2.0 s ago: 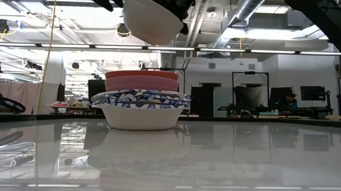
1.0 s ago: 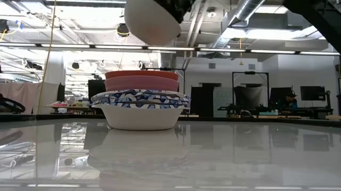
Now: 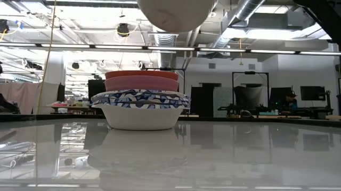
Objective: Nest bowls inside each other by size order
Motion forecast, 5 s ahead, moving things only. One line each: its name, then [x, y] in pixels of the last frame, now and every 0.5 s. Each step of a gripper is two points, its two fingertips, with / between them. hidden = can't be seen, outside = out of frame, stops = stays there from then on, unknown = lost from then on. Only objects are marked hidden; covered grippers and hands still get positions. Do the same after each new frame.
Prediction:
white plastic bowl: [176, 4] [157, 13] [150, 24] [145, 43] [144, 63] [150, 68] [156, 74] [161, 78] stops
orange bowl: [142, 85] [142, 85] [142, 85] [142, 86] [143, 86] [149, 86] [155, 85] [160, 85] stops
pink bowl: [142, 91] [142, 91] [142, 91] [142, 92] [143, 92] [149, 93] [155, 93] [160, 93] stops
blue patterned paper bowls: [141, 105] [141, 105] [141, 105] [141, 105] [143, 105] [149, 105] [156, 105] [161, 106] stops
white paper bowl: [141, 116] [141, 116] [141, 116] [141, 116] [143, 116] [149, 116] [156, 116] [161, 116] stops
robot's left gripper: outside [105, 10]/[105, 0] [117, 0]/outside outside [120, 28]/[120, 24] [91, 69]/[93, 65] [81, 86]/[84, 83] [84, 86]/[85, 84] [85, 80]/[86, 79] [112, 16]/[113, 6] outside
robot's right gripper: [167, 25]/[167, 25] [152, 28]/[152, 28] [144, 44]/[144, 44] [130, 53]/[130, 53] [147, 74]/[147, 74] [157, 79]/[157, 79] [159, 79]/[159, 79] [162, 80]/[163, 83] [164, 74]/[165, 79] [157, 9]/[156, 19] outside

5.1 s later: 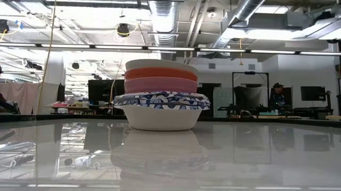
robot's left gripper: outside outside outside outside outside [95, 12]/outside [99, 34]/[97, 22] [98, 38]/[96, 26] [98, 51]/[95, 40] [93, 64]/[88, 51] [97, 72]/[94, 63]
robot's right gripper: outside outside outside outside outside outside outside [274, 21]/[270, 30] [271, 32]/[267, 41] [279, 38]/[273, 44] [278, 40]/[272, 45]

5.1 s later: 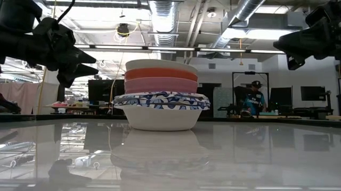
robot's left gripper: [97, 72]/[94, 62] [95, 76]/[95, 65] [88, 91]/[89, 82] stops
robot's right gripper: [278, 42]/[272, 47] [266, 49]/[264, 55] stops

